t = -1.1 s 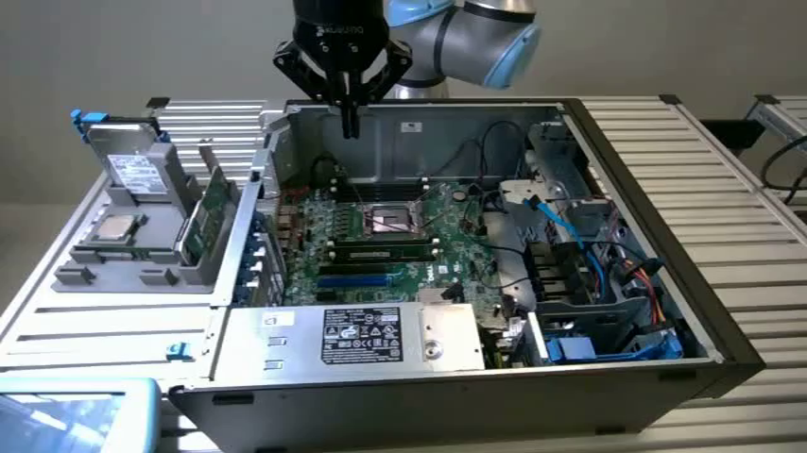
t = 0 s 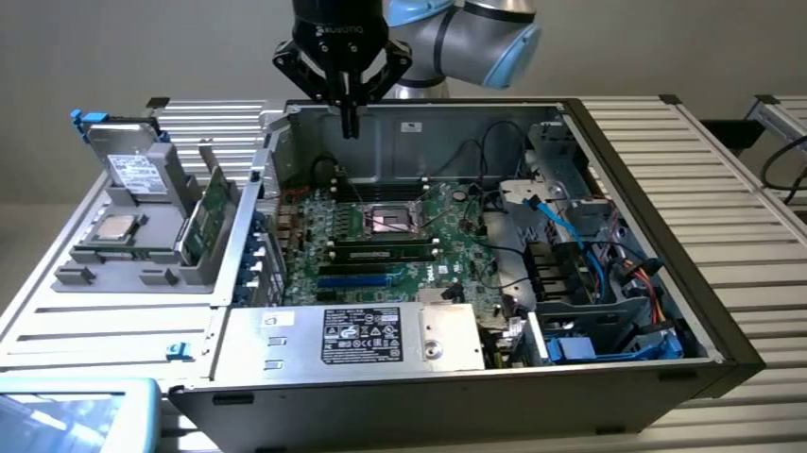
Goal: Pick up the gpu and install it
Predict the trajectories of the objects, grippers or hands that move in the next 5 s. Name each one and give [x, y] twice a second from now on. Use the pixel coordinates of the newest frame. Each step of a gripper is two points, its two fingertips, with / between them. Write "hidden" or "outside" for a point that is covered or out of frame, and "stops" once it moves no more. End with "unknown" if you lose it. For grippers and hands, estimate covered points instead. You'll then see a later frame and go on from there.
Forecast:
gripper: [353, 132]/[351, 132] [338, 132]/[336, 132] [317, 132]/[315, 132] [295, 133]/[293, 133] [273, 134]/[271, 134] [252, 134]/[250, 134] [231, 135]/[229, 135] [211, 135]/[209, 135] [192, 135]/[190, 135] [175, 133]/[173, 133] [164, 132]/[162, 132]

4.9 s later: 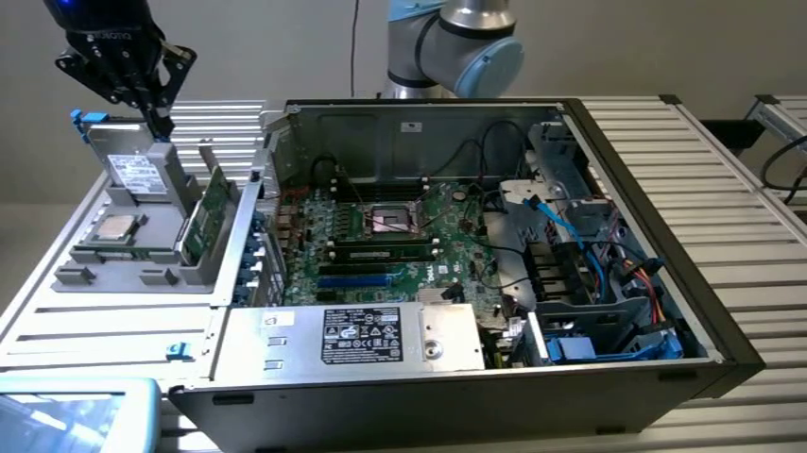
gripper: [166, 132]/[164, 132] [164, 132]/[162, 132] [164, 132]/[162, 132] [164, 132]/[162, 132] [172, 132]/[153, 131] [178, 133]/[148, 133] [170, 140]/[140, 140] [167, 147]/[137, 146] [170, 153]/[141, 152] [172, 158]/[143, 157] [174, 167]/[145, 166]

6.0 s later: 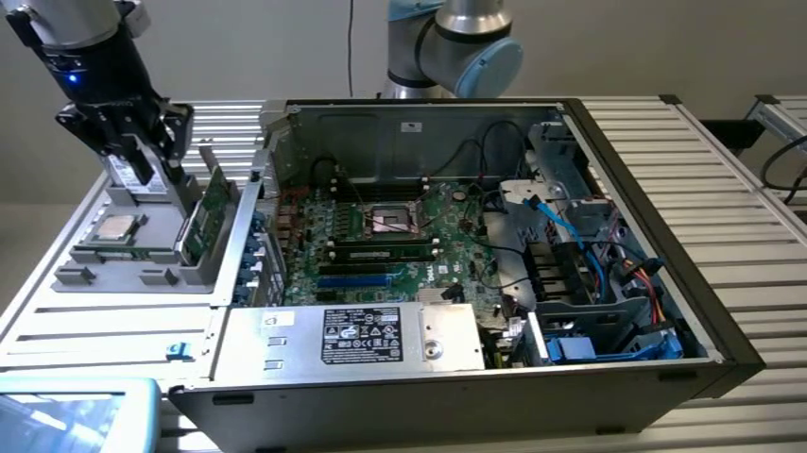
gripper: [177, 179]/[148, 178] [178, 183]/[150, 183] [183, 185]/[155, 185] [186, 188]/[159, 188] [189, 191]/[162, 191] [192, 196]/[165, 196] [196, 200]/[170, 200] [199, 203]/[173, 203] [201, 206]/[175, 206] [203, 211]/[177, 211] [206, 213]/[180, 213]

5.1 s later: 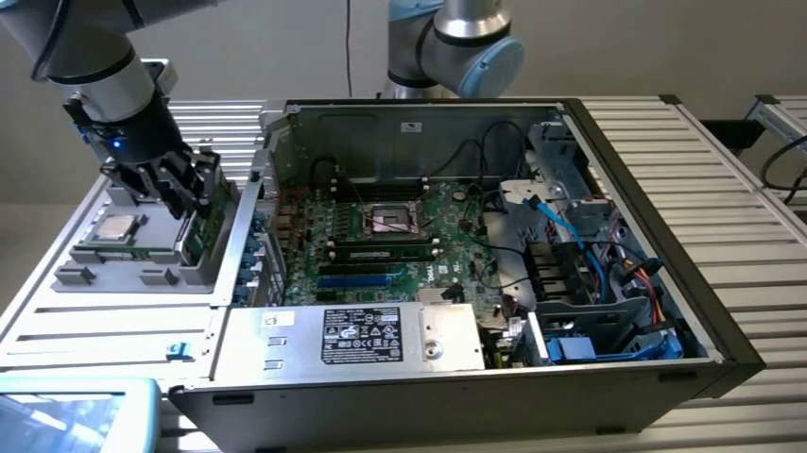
green graphics card: [204, 213] [204, 213] [204, 213] [204, 213] [204, 213] [204, 213] [203, 213] [203, 213] [199, 206] [194, 197] [189, 186]
gripper: [206, 213]/[181, 213] [208, 215]/[183, 215] [210, 219]/[186, 219] [212, 222]/[188, 223] [213, 224]/[188, 224] [213, 224]/[189, 224] [208, 225]/[194, 225] [208, 225]/[195, 225] [205, 219]/[192, 219] [199, 208]/[186, 208] [194, 195]/[179, 196]

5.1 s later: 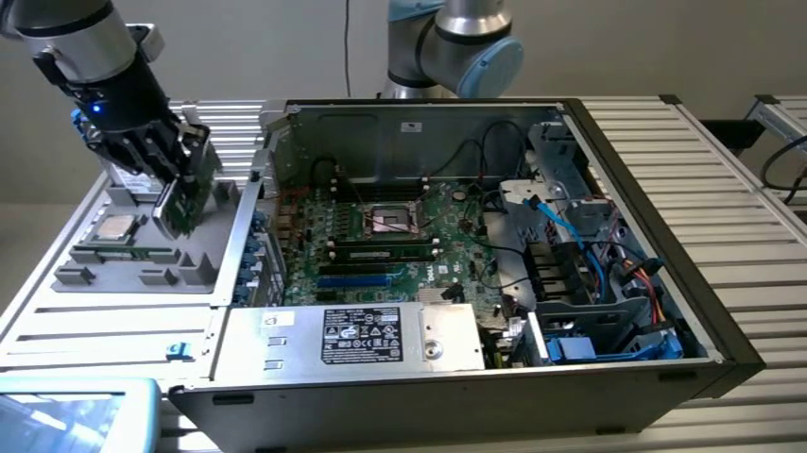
green graphics card: [188, 184] [182, 170] [175, 155] [169, 141] [165, 127] [163, 115] [166, 110] [176, 106] [191, 103] [207, 99] [222, 98]
gripper: [192, 193]/[178, 193] [186, 179]/[172, 180] [180, 165]/[165, 165] [175, 149]/[159, 150] [170, 133]/[154, 133] [169, 120]/[152, 120] [171, 115]/[155, 115] [182, 112]/[164, 111] [199, 103]/[182, 103] [215, 97]/[198, 96] [231, 97]/[213, 96]

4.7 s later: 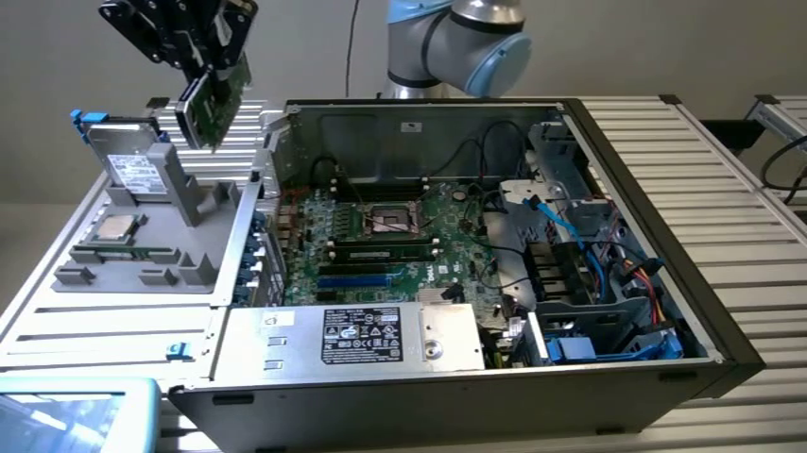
green graphics card: [213, 98] [227, 99] [241, 99] [255, 99] [267, 100] [277, 102] [295, 104] [308, 106] [316, 107] [332, 108] [347, 109]
gripper: [222, 97]/[204, 96] [238, 97]/[220, 96] [254, 96]/[236, 95] [268, 98]/[251, 97] [275, 101]/[258, 100] [289, 101]/[272, 100] [309, 101]/[291, 100] [320, 102]/[303, 101] [325, 102]/[307, 101] [345, 102]/[327, 101] [362, 106]/[344, 104]

